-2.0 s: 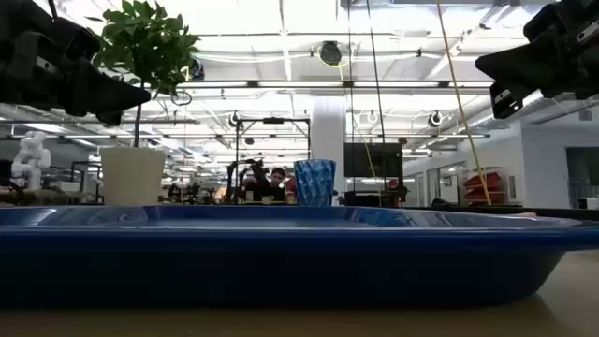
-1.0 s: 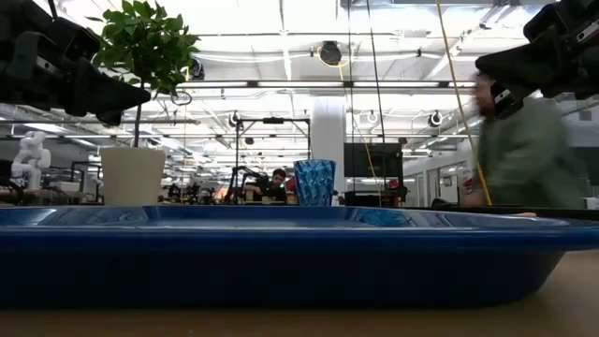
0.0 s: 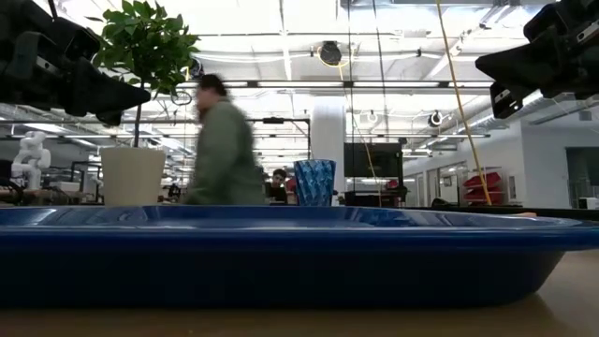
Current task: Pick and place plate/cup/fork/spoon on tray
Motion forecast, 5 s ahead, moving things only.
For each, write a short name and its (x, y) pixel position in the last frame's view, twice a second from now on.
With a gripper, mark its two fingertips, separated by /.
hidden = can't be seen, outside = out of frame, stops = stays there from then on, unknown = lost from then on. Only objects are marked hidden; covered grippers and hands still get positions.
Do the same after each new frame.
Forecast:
blue plastic tray: (276, 255) (276, 255) (276, 255) (276, 255) (276, 255) (276, 255) (275, 256) (272, 261) (269, 267) (253, 271) (167, 255)
robot's left gripper: (150, 97)/(148, 96) (151, 87)/(149, 85) (150, 42)/(147, 38) (161, 72)/(161, 69) (188, 71)/(188, 67) (137, 136)/(141, 134) (59, 176)/(84, 174) (62, 204)/(90, 204) (52, 228)/(70, 229) (84, 228)/(88, 228) (126, 216)/(129, 215)
robot's right gripper: (482, 74)/(482, 74) (482, 73)/(482, 73) (476, 77)/(476, 77) (473, 78)/(473, 78) (470, 80)/(470, 80) (470, 82)/(470, 82) (473, 90)/(473, 90) (474, 100)/(474, 100) stops

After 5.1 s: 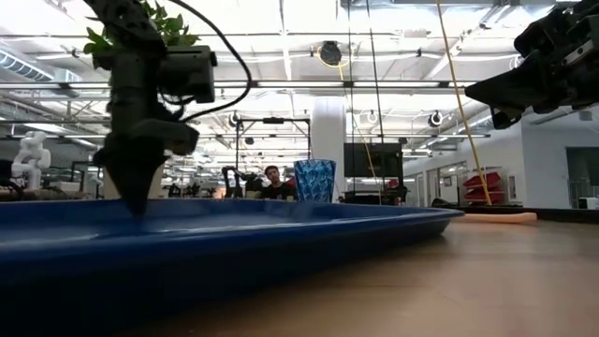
blue plastic tray: (154, 253) (168, 240) (197, 227) (234, 219) (260, 220) (249, 222) (258, 211) (266, 208) (266, 212) (263, 219) (259, 225)
robot's left gripper: (136, 212)/(138, 212) (173, 193)/(175, 192) (202, 176)/(203, 175) (244, 191)/(245, 191) (271, 189)/(271, 189) (270, 198)/(269, 198) (285, 180)/(284, 180) (293, 173)/(292, 174) (292, 173)/(290, 175) (229, 181)/(228, 183) (152, 172)/(147, 176)
robot's right gripper: (474, 102)/(474, 102) (474, 102)/(474, 102) (474, 102)/(474, 102) (474, 102)/(474, 102) (474, 104)/(474, 104) (474, 110)/(474, 110) (474, 112)/(474, 112) (476, 111)/(476, 111) (476, 111)/(476, 111) (477, 111)/(477, 111) (482, 116)/(482, 116)

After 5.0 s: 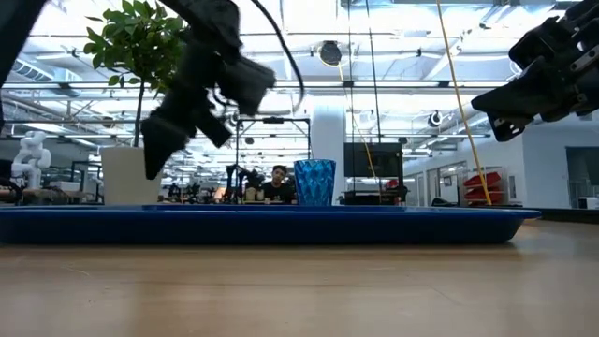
blue plastic tray: (259, 226) (259, 226) (259, 226) (278, 226) (291, 226) stops
robot's left gripper: (150, 171)/(147, 174) (95, 167)/(95, 167) (72, 210)/(72, 210) (112, 216)/(112, 216) (88, 217)/(88, 217) (171, 136)/(172, 136) (224, 77)/(226, 71) (224, 72)/(224, 65) (223, 70)/(224, 62) (222, 66)/(221, 58) (221, 72)/(220, 64)
robot's right gripper: (482, 117)/(482, 117) (480, 114)/(480, 114) (478, 107)/(478, 107) (479, 108)/(479, 108) (480, 112)/(480, 112) (474, 87)/(474, 87) (454, 33)/(451, 37) (524, 103)/(514, 107) outside outside outside

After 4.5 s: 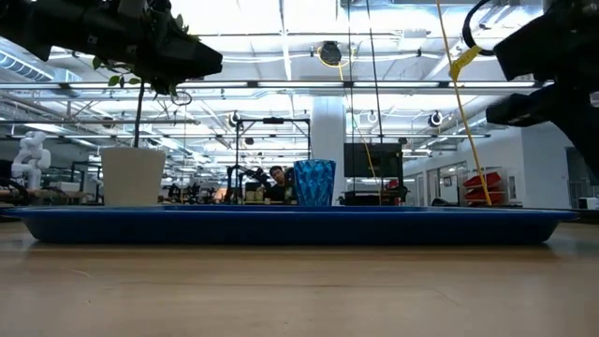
teal plate: hidden hidden hidden hidden hidden (566, 97) (486, 132) (400, 168) (328, 172) (273, 174) (276, 185)
robot's left gripper: (222, 66)/(221, 58) (221, 72)/(220, 64) (221, 72)/(220, 64) (221, 72)/(220, 64) (221, 72)/(220, 64) (217, 79)/(216, 72) (208, 86)/(206, 81) (179, 68)/(176, 63) (174, 96)/(170, 91) (172, 97)/(168, 92) (173, 89)/(168, 84)
robot's right gripper: outside outside outside outside (537, 116)/(537, 116) (457, 106)/(457, 106) (393, 128)/(393, 128) (345, 132)/(345, 132) (323, 143)/(323, 143) (317, 153)/(317, 153) (352, 191)/(352, 191)

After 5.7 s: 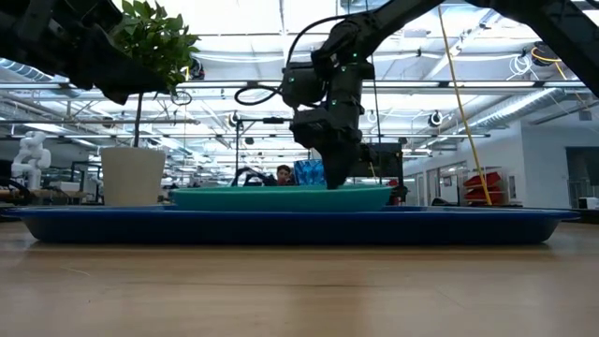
robot's left gripper: (166, 83)/(159, 77) (164, 83)/(157, 76) (167, 95)/(164, 90) (179, 92)/(179, 85) (189, 31)/(191, 23) (207, 46)/(210, 39) (207, 24)/(210, 18) (206, 34)/(210, 29) (207, 37)/(211, 32) stops
robot's right gripper: (347, 187)/(347, 187) (344, 186)/(350, 188) (346, 147)/(351, 150) (338, 127)/(337, 128) (335, 128)/(333, 126) (330, 129)/(328, 127) (312, 98)/(312, 97) (317, 133)/(315, 131) (334, 147)/(332, 145) (333, 154)/(331, 153) (330, 157)/(329, 156)

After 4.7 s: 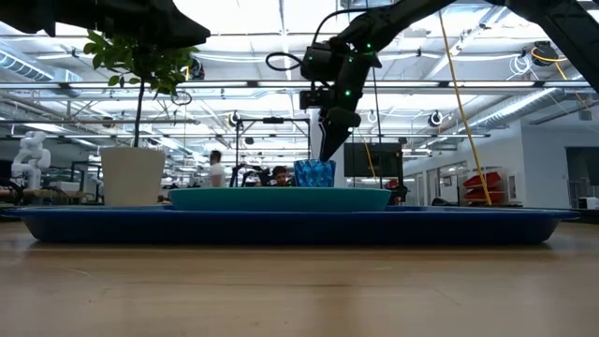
blue faceted cup: (314, 186) (318, 186) (325, 186) (328, 186) (330, 171) (342, 153) (357, 142) (372, 156) (386, 171) stops
robot's right gripper: (332, 156)/(330, 155) (333, 165)/(332, 164) (333, 167)/(333, 167) (335, 168)/(335, 168) (337, 153)/(337, 153) (353, 139)/(353, 139) (367, 115)/(367, 115) (382, 130)/(382, 130) (385, 142)/(385, 142) (385, 148)/(385, 148) (386, 149)/(386, 149)

